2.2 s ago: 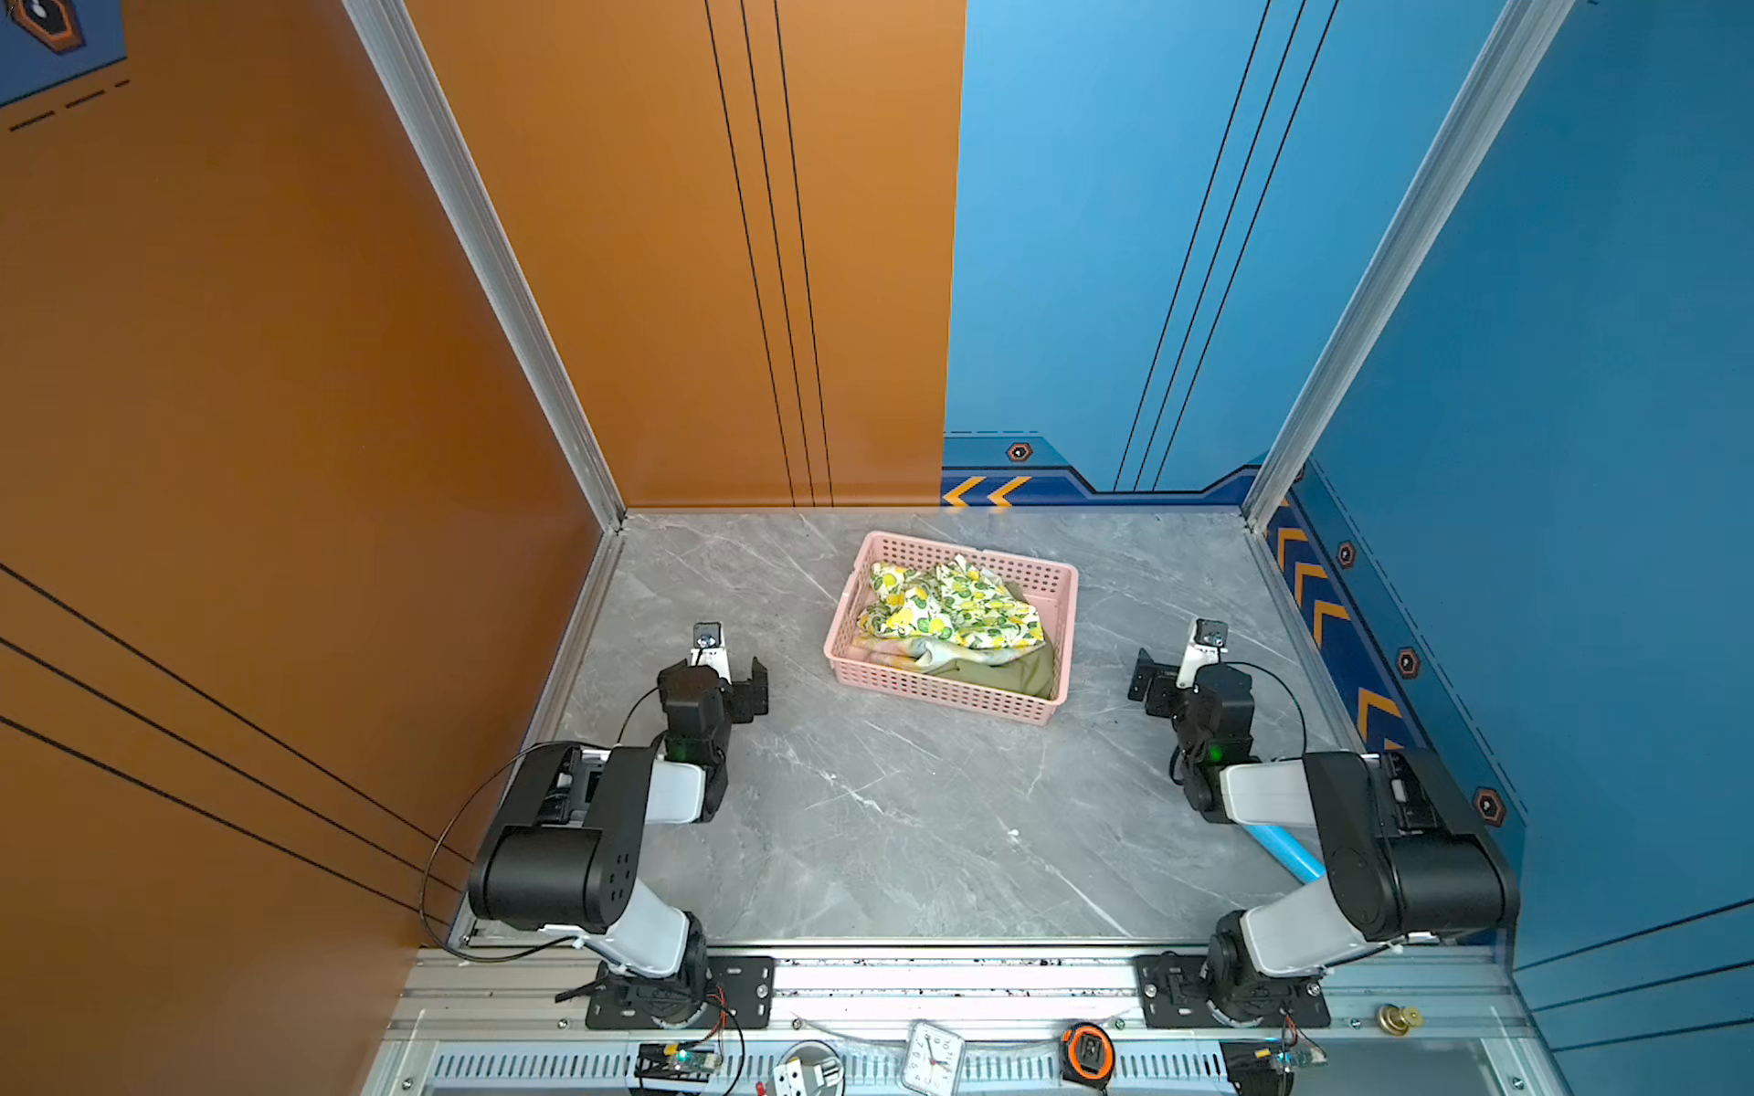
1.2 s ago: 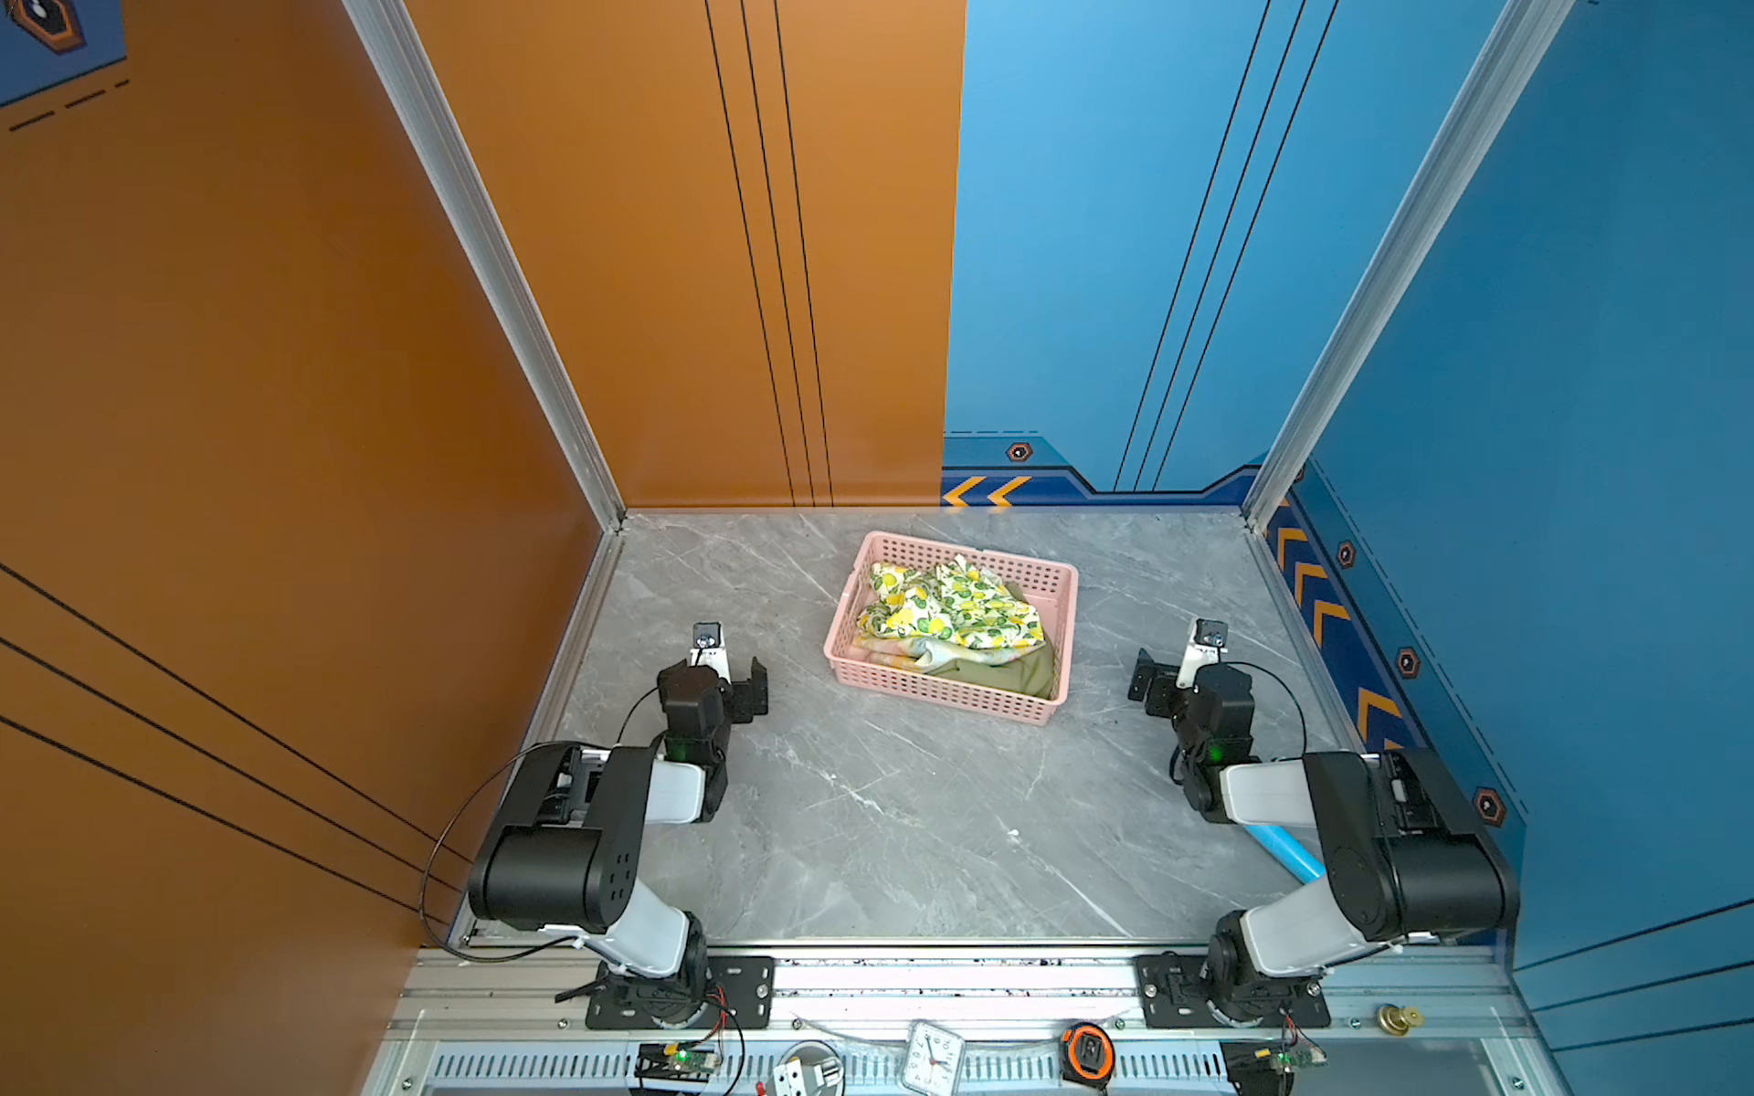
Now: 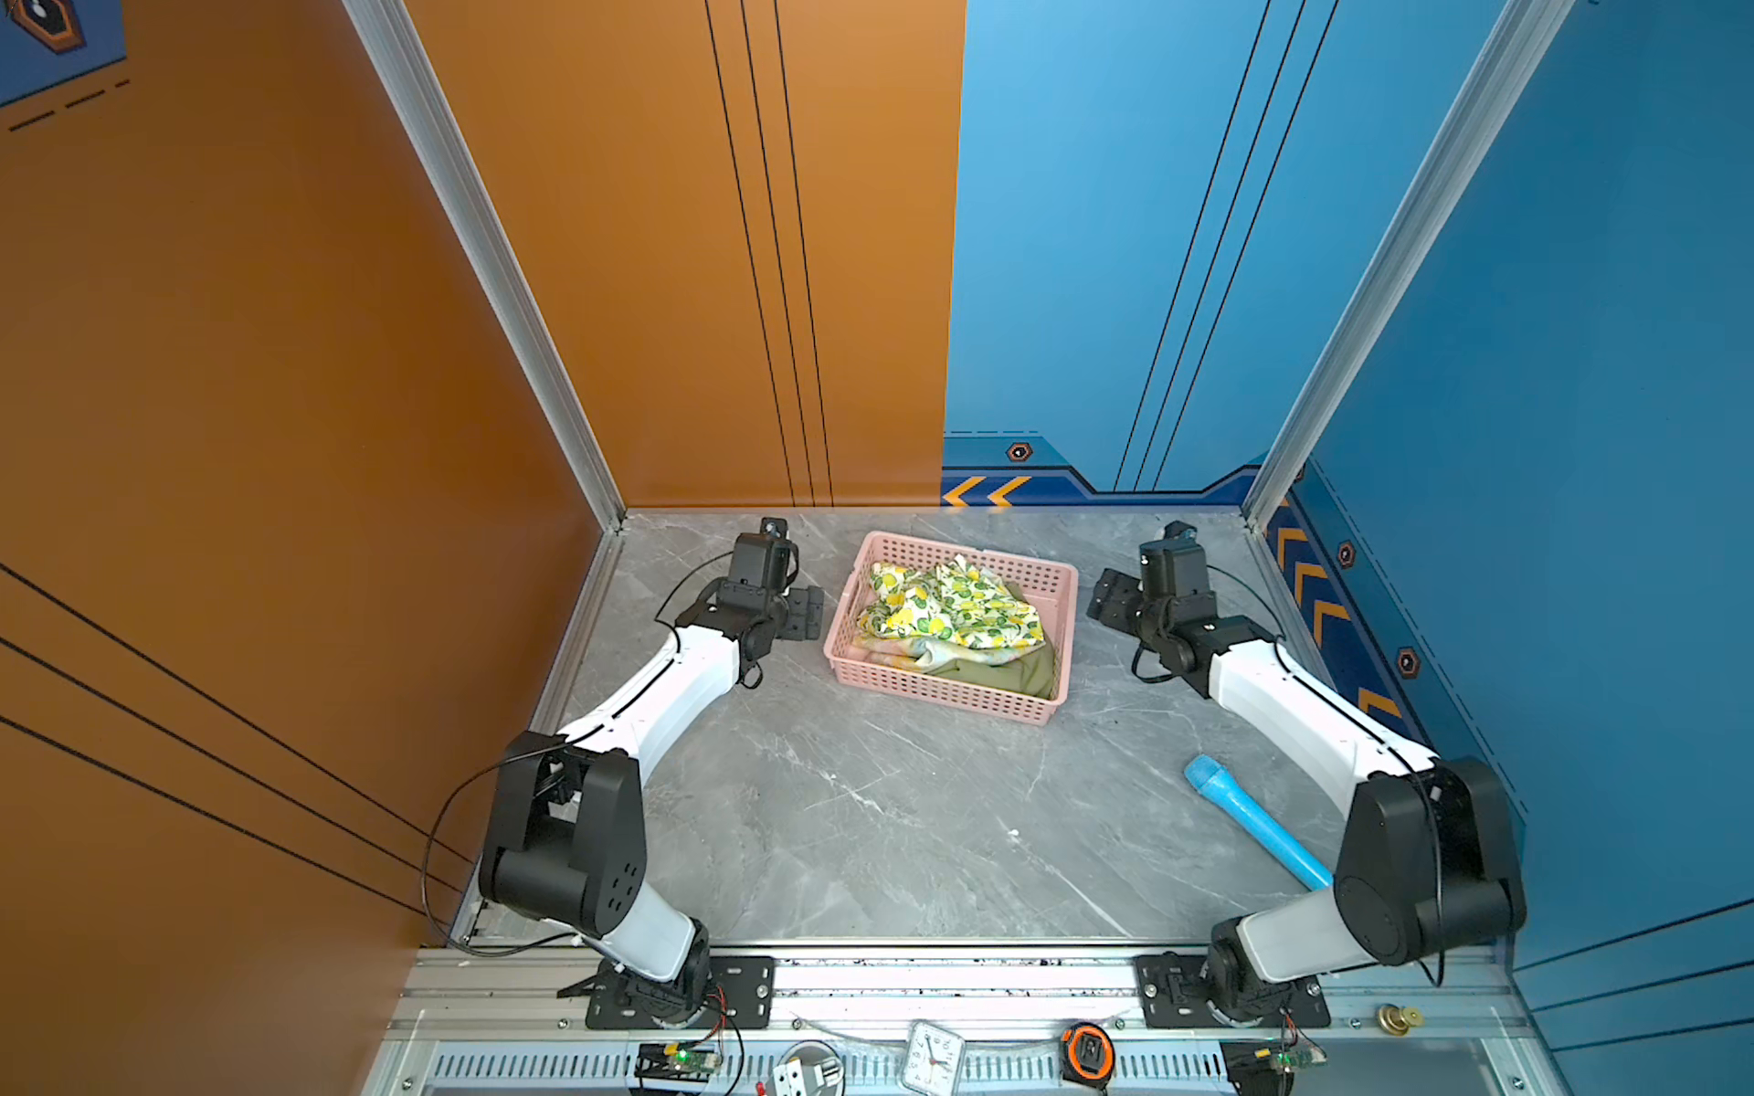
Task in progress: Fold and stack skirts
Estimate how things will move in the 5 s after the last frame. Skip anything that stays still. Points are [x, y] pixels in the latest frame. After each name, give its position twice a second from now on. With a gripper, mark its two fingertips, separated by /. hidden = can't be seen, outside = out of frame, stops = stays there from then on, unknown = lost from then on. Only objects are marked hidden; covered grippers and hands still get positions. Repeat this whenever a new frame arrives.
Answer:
pink plastic basket: [951, 625] [946, 623] [959, 616] [1041, 589] [1115, 586] [1187, 589] [1195, 589] [1203, 589] [1215, 588] stops
lemon print skirt: [951, 608] [946, 605] [960, 598] [1048, 575] [1127, 574] [1203, 578] [1209, 576] [1214, 574] stops
pastel floral skirt: [937, 638] [934, 637] [950, 629] [1040, 598] [1115, 594] [1187, 597] [1194, 597] [1200, 597] [1209, 597] hidden [1214, 597]
olive green skirt: [965, 647] [960, 645] [972, 638] [1050, 611] [1122, 608] [1192, 611] [1198, 612] [1204, 613] stops
robot's left gripper: [747, 598]/[809, 604] [756, 627]/[817, 632] [750, 630]/[810, 634] [758, 636]/[817, 641] [771, 638]/[830, 645] [777, 639]/[836, 647] [791, 639]/[850, 648] [795, 640]/[853, 649] [797, 641]/[856, 650] [799, 641]/[857, 650] [816, 640]/[874, 653]
robot's right gripper: [1096, 588]/[1148, 607] [1046, 644]/[1078, 654] [1052, 632]/[1059, 633] [1133, 622]/[1138, 625] [1244, 658]/[1248, 663] [1259, 643]/[1275, 679] [1205, 577]/[1250, 605] [1054, 585]/[1098, 579] [1065, 594]/[1107, 586] [1099, 563]/[1143, 559] [1149, 508]/[1195, 520]

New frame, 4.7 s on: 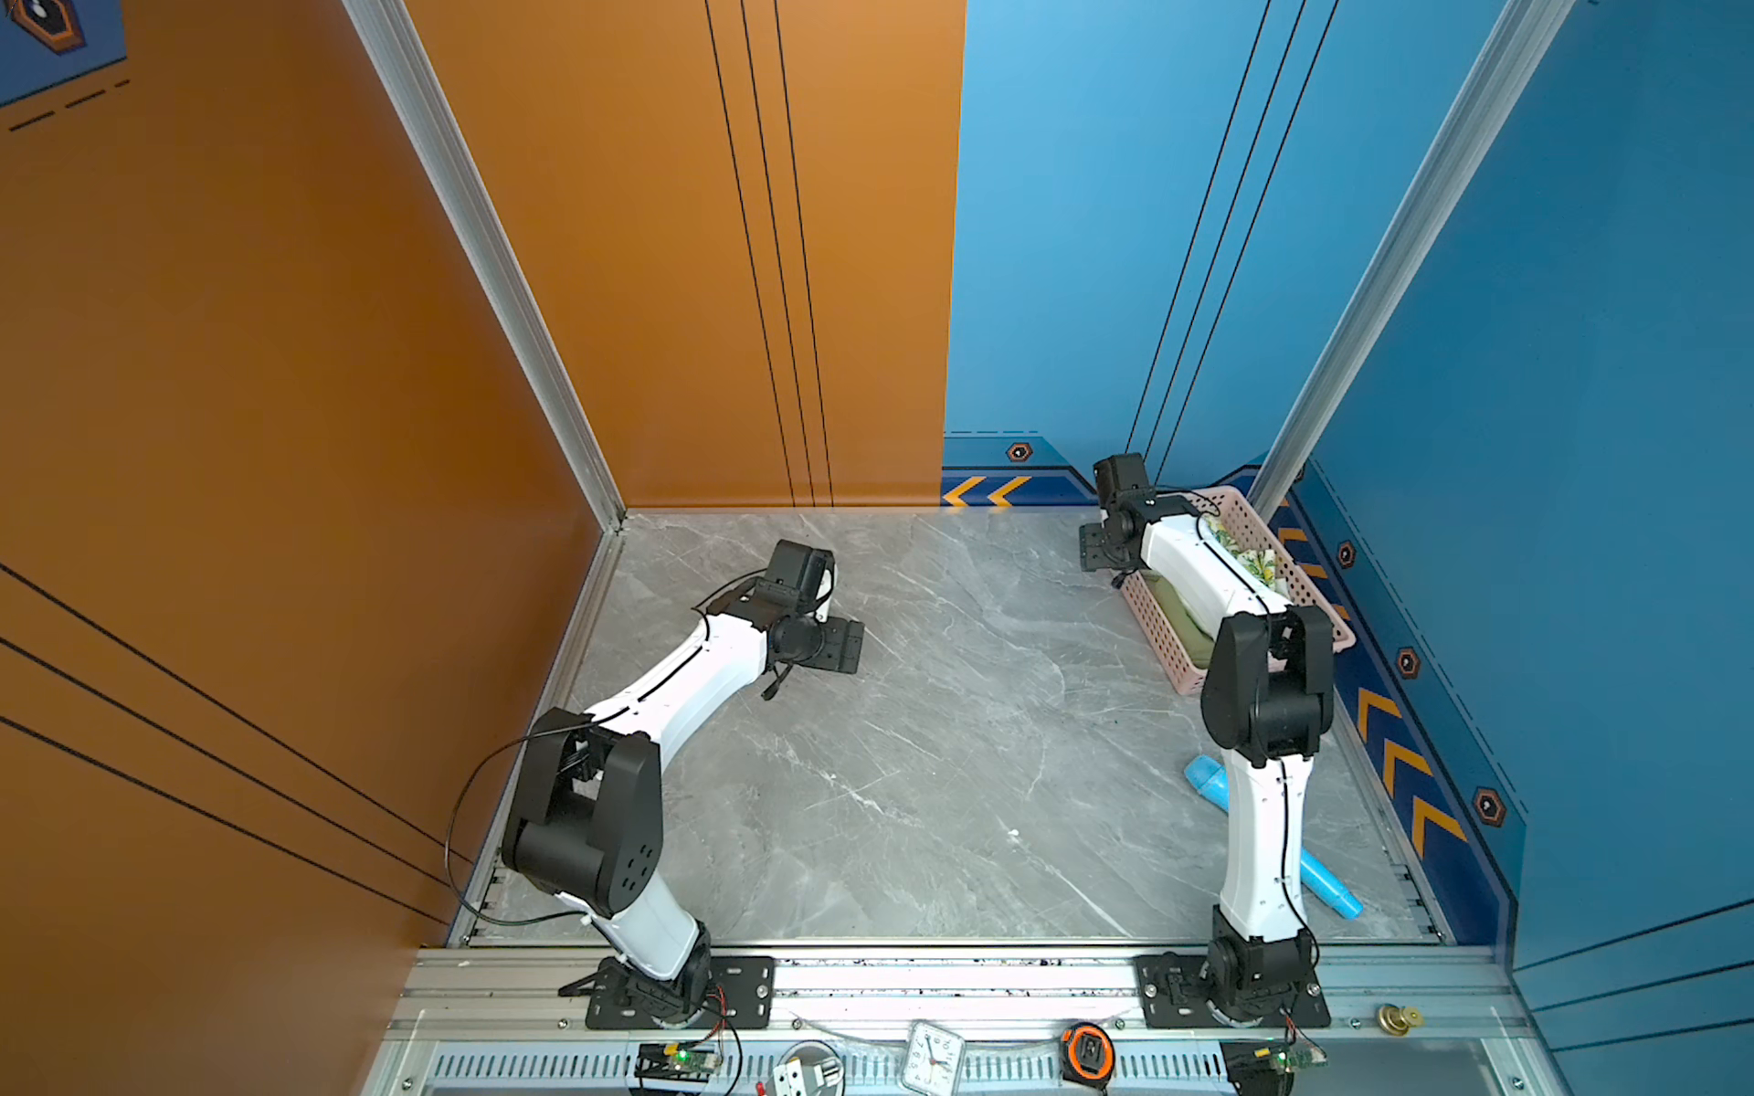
lemon print skirt: [1225, 573] [1223, 582] [1225, 577] [1223, 501] [1038, 566] [976, 685] [976, 683] [980, 675] [983, 666] [986, 657] [988, 649]
robot's left gripper: [799, 641]/[857, 650] [833, 638]/[891, 655] [842, 640]/[899, 659] [824, 624]/[882, 638] [764, 608]/[824, 609] [753, 608]/[812, 605] [737, 615]/[795, 608] [735, 615]/[793, 607] [735, 615]/[793, 607] [749, 616]/[806, 610] [809, 635]/[865, 646]
robot's right gripper: [1095, 553]/[1139, 551] [1184, 521]/[1225, 539] [1182, 533]/[1184, 534] [1262, 391]/[1264, 392] [1076, 457]/[1079, 458] [1001, 595]/[1056, 595] [927, 752]/[960, 729] [930, 797]/[958, 774] [929, 789]/[947, 773] [946, 751]/[947, 751] [983, 641]/[984, 641]

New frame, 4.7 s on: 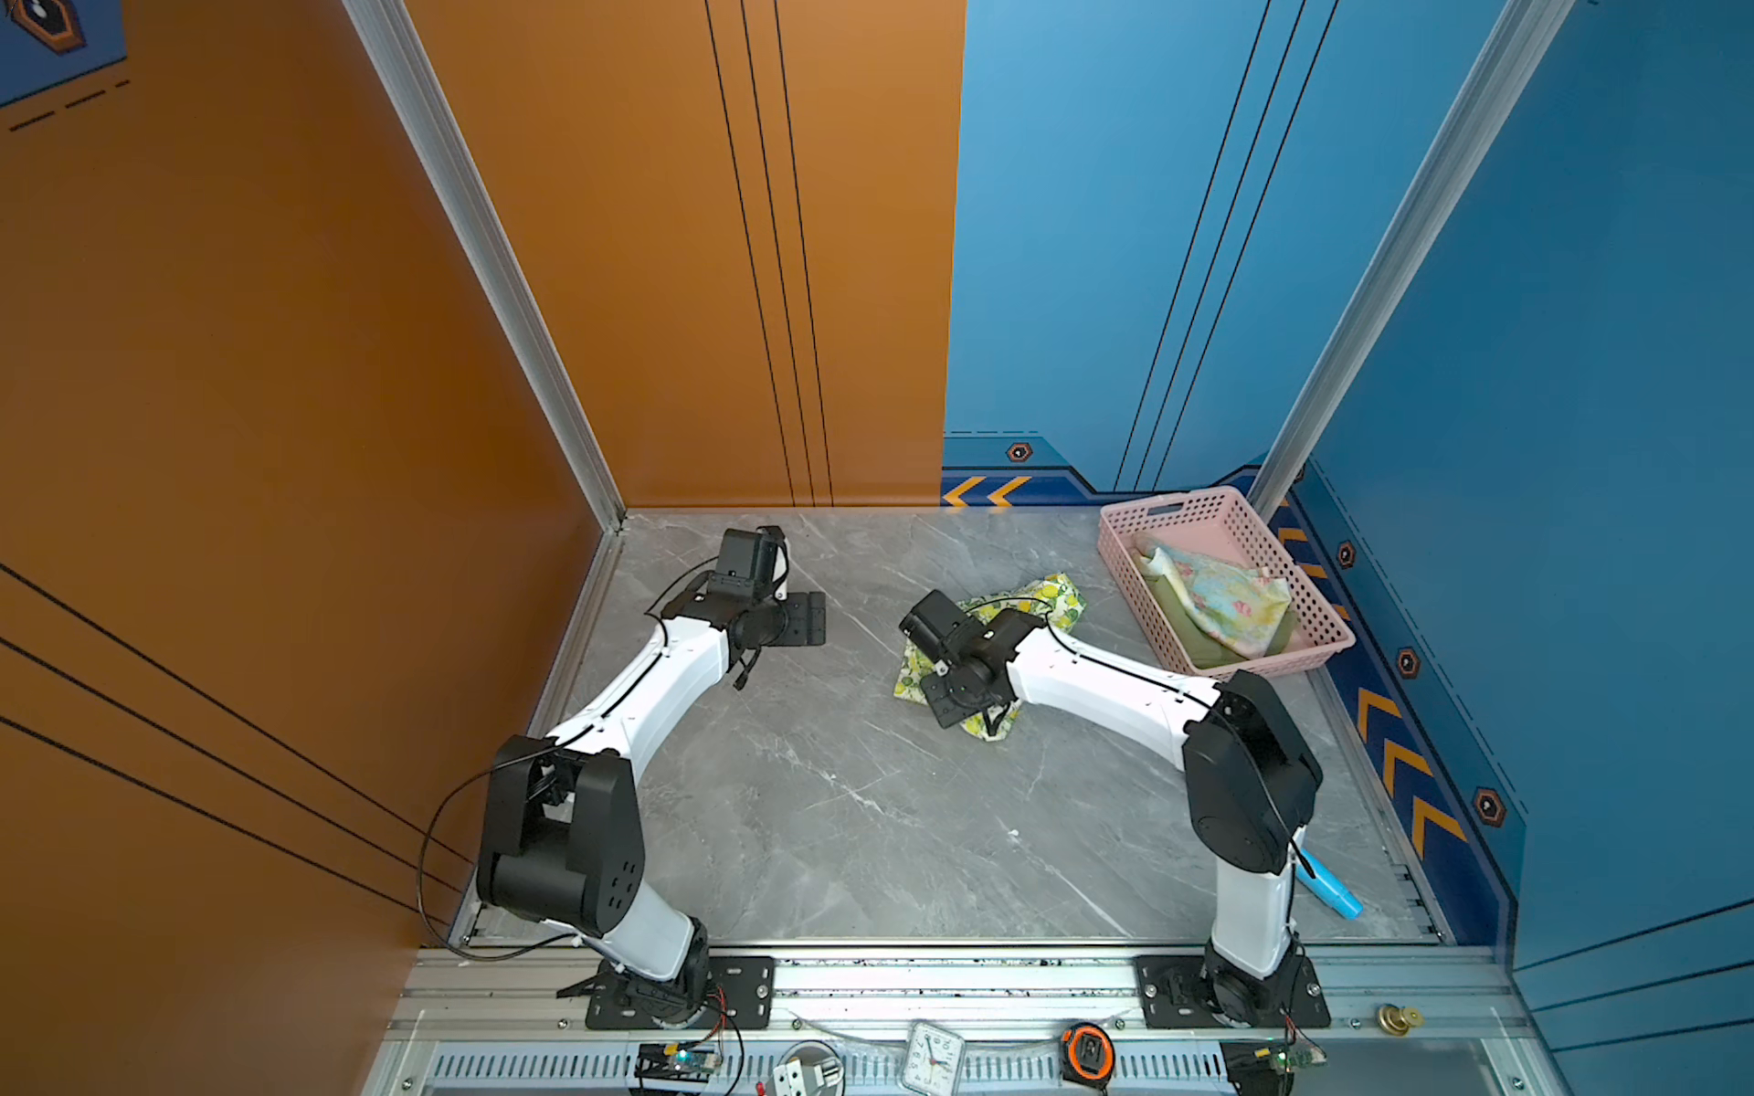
lemon print skirt: [987, 652] [989, 647] [991, 642] [988, 634] [970, 614] [951, 593] [943, 606] [952, 667] [943, 706] stops
robot's left gripper: [767, 619]/[825, 618] [836, 654]/[889, 669] [877, 670]/[925, 682] [906, 685]/[946, 692] [931, 664]/[933, 664] [877, 617]/[878, 617] [809, 605]/[810, 605] [822, 582]/[823, 582] [742, 656]/[805, 641] [760, 666]/[826, 657] [788, 691]/[851, 688]
robot's right gripper: [956, 697]/[957, 697] [1006, 620]/[1007, 620] [1014, 601]/[1015, 601] [1008, 599]/[1009, 599] [1004, 602]/[1005, 602] [1014, 577]/[1016, 577] [1062, 520]/[1063, 519] [1104, 498]/[1105, 498] [960, 537]/[1005, 542] [988, 597]/[1041, 600] [992, 666]/[1044, 663]

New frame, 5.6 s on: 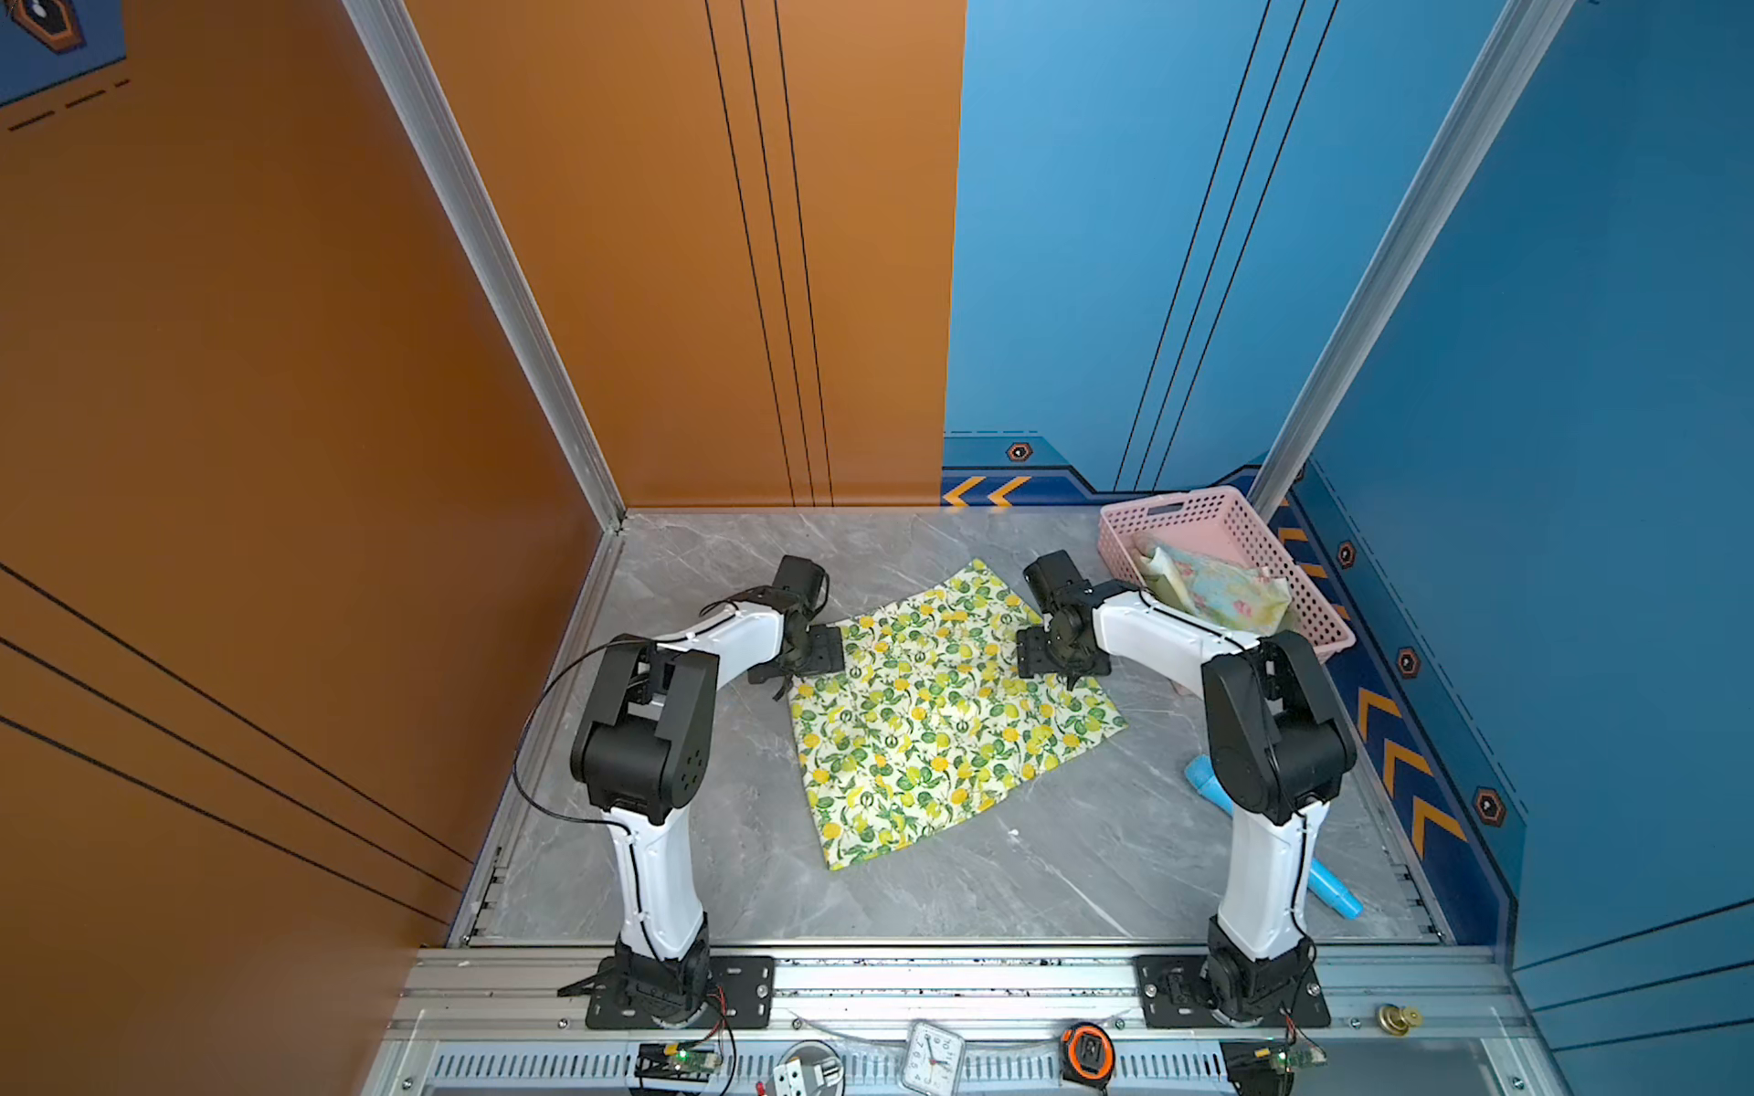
robot's left gripper: [774, 669]/[831, 660] [764, 652]/[819, 641] [769, 659]/[824, 650] [772, 658]/[824, 651] [772, 658]/[824, 651] [770, 661]/[813, 655] [778, 667]/[786, 665] [783, 693]/[790, 691] [799, 722]/[843, 713] [789, 625]/[842, 616] [774, 667]/[829, 659]
robot's right gripper: [1029, 666]/[1081, 665] [1075, 695]/[1127, 703] [1099, 716]/[1101, 716] [1086, 648]/[1088, 649] [1083, 646]/[1141, 656] [1061, 658]/[1113, 666] [1014, 632]/[1060, 635] [977, 598]/[1004, 600] [919, 563]/[943, 566] [1024, 543]/[1061, 552] [1042, 602]/[1082, 607]

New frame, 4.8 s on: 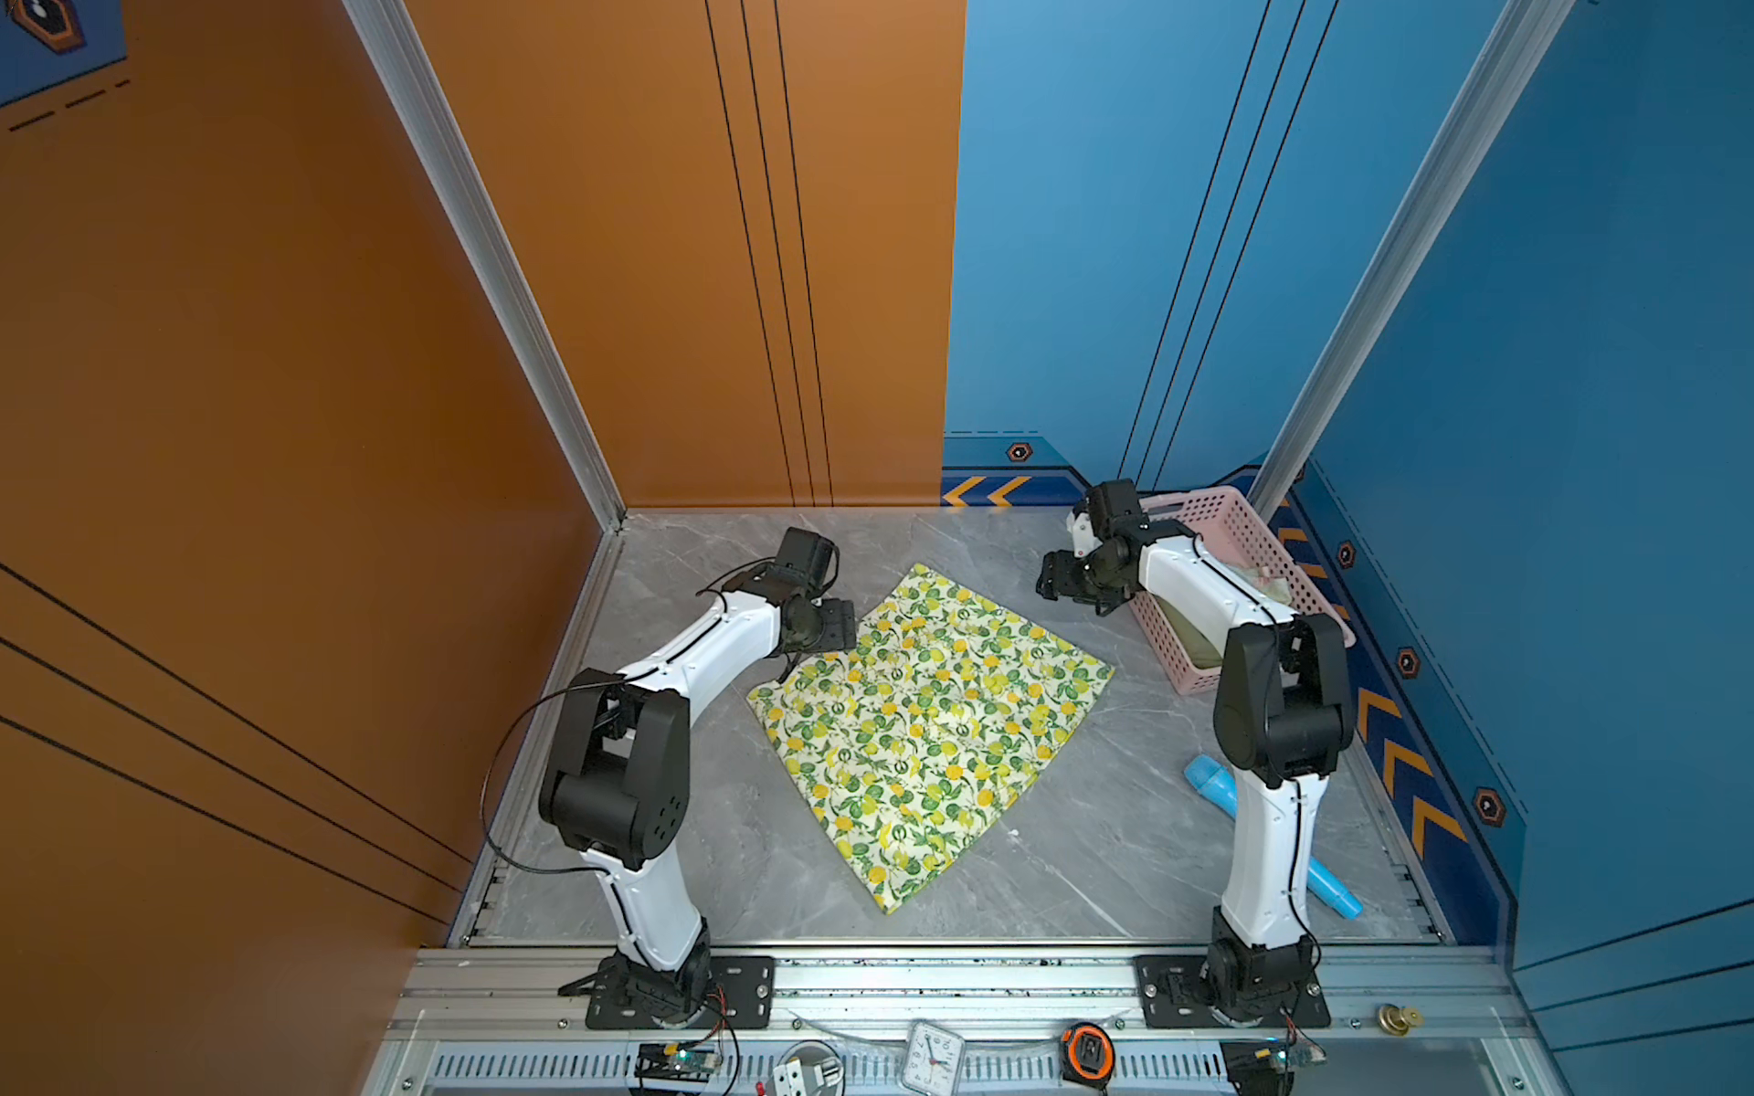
lemon print skirt: [926, 726] [926, 726] [926, 723] [924, 714] [911, 725] [901, 747] [887, 765] [885, 760] [885, 722] stops
robot's left gripper: [792, 639]/[845, 633] [759, 710]/[813, 699] [771, 709]/[800, 703] [775, 651]/[793, 646] [767, 678]/[787, 671] [800, 700]/[805, 698] [795, 701]/[802, 699] [786, 724]/[794, 721] [800, 747]/[807, 744] [815, 764]/[859, 757] [741, 704]/[794, 682]
robot's right gripper: [1039, 589]/[1078, 594] [1050, 640]/[1090, 643] [1059, 656]/[1081, 656] [1058, 656]/[1059, 656] [989, 671]/[990, 671] [905, 718]/[906, 717] [848, 755]/[894, 728] [907, 703]/[944, 694] [897, 666]/[898, 665] [917, 587]/[963, 581] [997, 673]/[1039, 680]

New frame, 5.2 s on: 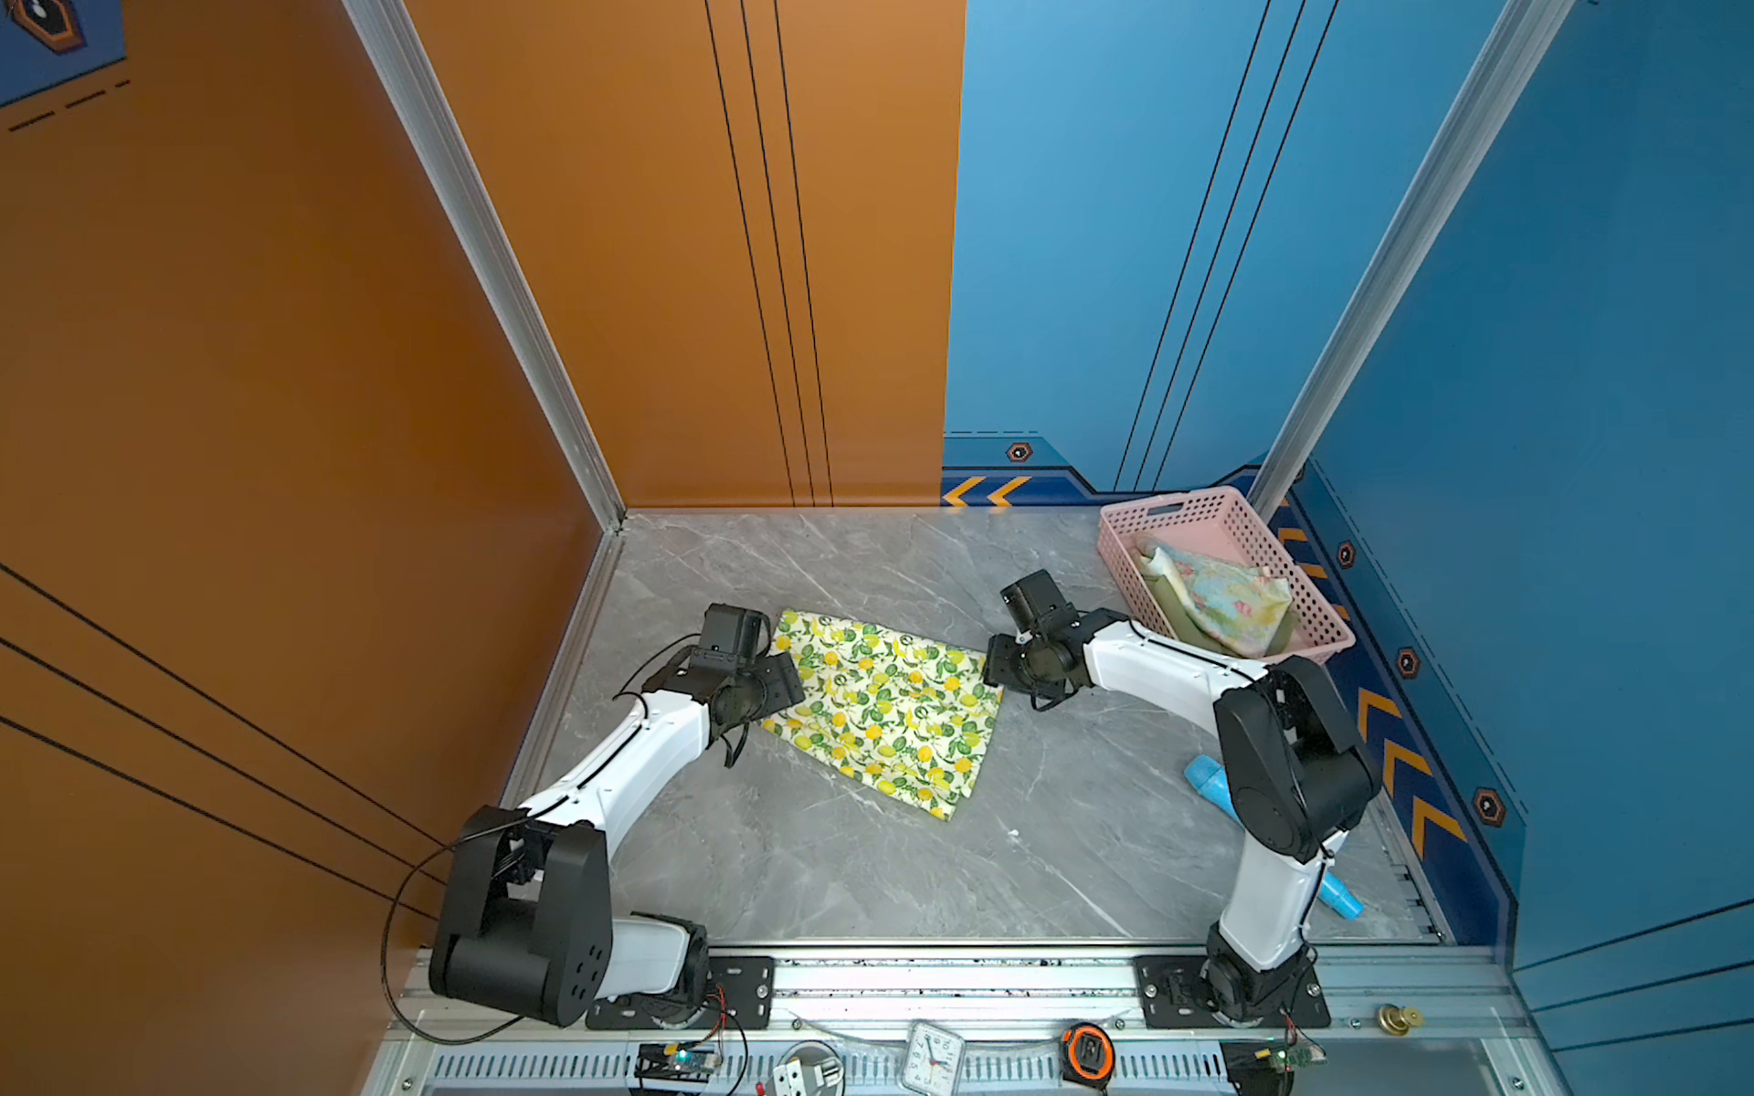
lemon print skirt: [885, 710] [903, 675] [912, 659] stops
robot's left gripper: [741, 704]/[794, 682] [737, 694]/[788, 673] [766, 715]/[814, 700] [808, 715]/[826, 711] [794, 703]/[822, 695] [796, 703]/[822, 695] [791, 714]/[817, 706] [793, 695]/[824, 682] [806, 700]/[825, 691] [817, 692]/[818, 692] [815, 689]/[816, 688]
robot's right gripper: [984, 672]/[1020, 681] [983, 630]/[984, 631] [993, 585]/[1033, 604] [999, 659]/[1036, 668] [1004, 693]/[1025, 695] [1006, 703]/[1018, 703] [1015, 698]/[1038, 698] [1016, 658]/[1049, 666] [1011, 652]/[1042, 662] [1017, 662]/[1044, 673] [1026, 662]/[1027, 663]

